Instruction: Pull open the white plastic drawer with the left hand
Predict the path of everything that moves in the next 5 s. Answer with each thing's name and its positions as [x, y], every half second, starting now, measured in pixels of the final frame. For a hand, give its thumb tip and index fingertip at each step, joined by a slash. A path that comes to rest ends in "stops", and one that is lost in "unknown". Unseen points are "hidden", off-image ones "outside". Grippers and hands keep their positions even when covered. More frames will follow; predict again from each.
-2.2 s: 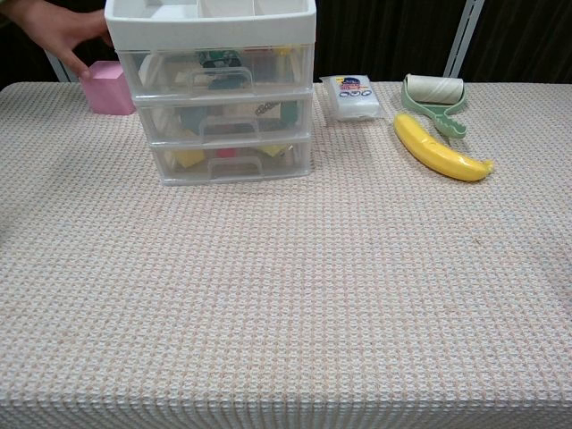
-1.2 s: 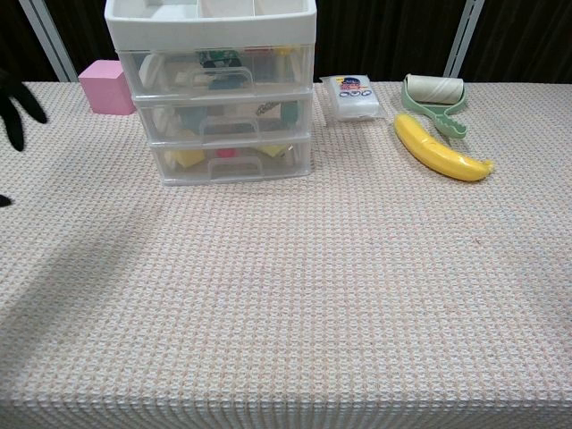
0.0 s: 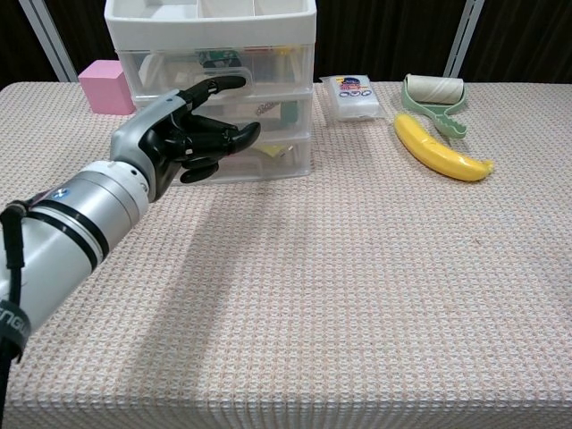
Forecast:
translucent plastic drawer: [220, 59] [226, 55] [226, 55] [223, 65] [223, 68] [223, 68] [223, 68] [225, 77] [227, 91] [230, 106] [229, 111]
white plastic drawer cabinet: [220, 86] [226, 83] [226, 83] [223, 88] [223, 88] [223, 88] [223, 88] [224, 88] [229, 89] stops
green toy tank: [223, 70] [229, 63] [230, 63] [226, 72] [225, 74] [225, 74] [225, 74] [225, 75] [227, 84] [231, 98] [231, 104]
yellow rubber duck: [282, 46] [288, 42] [289, 42] [289, 49] [290, 51] [290, 51] [290, 51] [290, 54] [295, 67] [303, 84] [304, 84]
small red cup: [257, 45] [260, 41] [262, 41] [261, 47] [262, 49] [262, 49] [262, 49] [261, 52] [267, 62] [277, 75] [272, 77]
left robot hand: [258, 126]/[244, 81] [263, 93]/[258, 71] [257, 91]/[258, 73] [246, 109]/[251, 98] [230, 126]/[240, 108] [189, 105]/[205, 62] [173, 102]/[193, 53] [178, 121]/[198, 83] [173, 140]/[195, 105] [164, 161]/[192, 123] [142, 139]/[189, 71]

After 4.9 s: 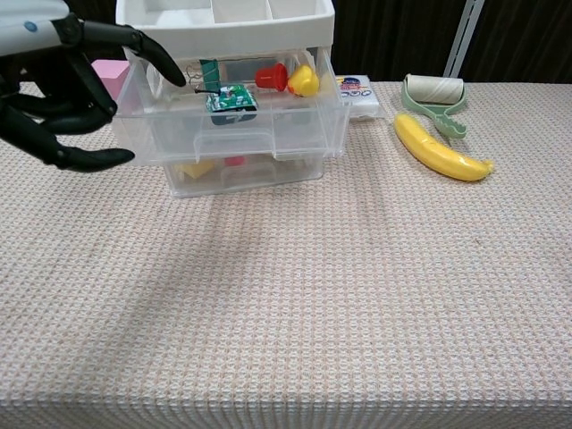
green toy tank: [231, 104] [231, 105] [231, 105] [237, 103] [240, 103] [241, 98] [256, 46] [315, 230] [302, 280] [301, 265] [301, 265]
left robot hand: [133, 156]/[182, 84] [177, 72]/[216, 19] [215, 108]/[255, 68] [217, 111]/[262, 75] [220, 118]/[269, 85] [223, 108]/[260, 88] [230, 61]/[280, 30] [286, 231]/[360, 204] [284, 278]/[379, 248] outside outside

